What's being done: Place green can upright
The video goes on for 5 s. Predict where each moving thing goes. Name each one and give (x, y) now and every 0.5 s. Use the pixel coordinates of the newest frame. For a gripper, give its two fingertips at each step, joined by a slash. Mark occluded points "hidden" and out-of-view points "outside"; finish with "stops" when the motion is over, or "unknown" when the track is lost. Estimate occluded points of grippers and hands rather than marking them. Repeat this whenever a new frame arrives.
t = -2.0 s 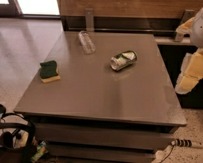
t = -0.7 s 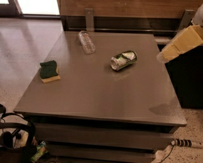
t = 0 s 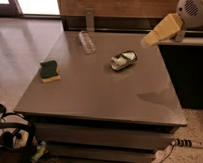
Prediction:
robot gripper: (143, 44)/(184, 28) (143, 42)/(185, 28) (139, 38)/(190, 31) (131, 33)/(182, 39) (120, 35)/(175, 43) (114, 34)/(168, 45) (113, 32)/(166, 46) (116, 33)/(162, 52) (118, 33)/(158, 58) (118, 35)/(154, 61) (116, 37)/(150, 64)

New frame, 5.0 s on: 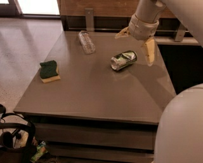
green can: (124, 60) (124, 60) (124, 60) (124, 60) (124, 60) (124, 60) (124, 60) (123, 60) (122, 59) (125, 57) (128, 54)
robot gripper: (116, 37)/(150, 64) (113, 39)/(145, 67) (112, 41)/(141, 68) (113, 42)/(141, 71) (113, 43)/(140, 71) (111, 45)/(136, 70) (111, 50)/(131, 70) (114, 56)/(126, 66) (113, 55)/(125, 66) (117, 52)/(128, 64) (120, 49)/(131, 61)

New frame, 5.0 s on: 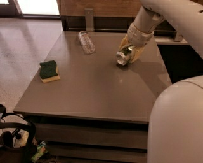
green can: (128, 54) (137, 47) (145, 41) (151, 34) (154, 28) (158, 23) (162, 20) (162, 19) (162, 18) (161, 16) (158, 20)
robot gripper: (120, 49)/(131, 61) (128, 43)/(140, 56) (136, 36)/(148, 49) (142, 29)/(154, 43) (146, 24)/(157, 37) (150, 21)/(160, 33) (154, 20)/(163, 30) (154, 21)/(162, 28) (154, 21)/(161, 26) (153, 20)/(160, 24) (151, 25)/(158, 26)

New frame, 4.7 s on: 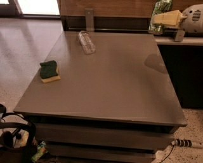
green can: (160, 16) (157, 22) (154, 27) (151, 32) (147, 36) (143, 40) (141, 45) (138, 49) (134, 51) (129, 53) (127, 54)
robot gripper: (153, 20)/(160, 23) (150, 27)/(157, 27) (146, 34)/(155, 31) (143, 40)/(152, 35) (139, 43)/(149, 38) (136, 47)/(146, 41) (133, 52)/(144, 46) (131, 57)/(141, 50) (127, 59)/(137, 51) (122, 60)/(132, 52) (120, 61)/(130, 53)

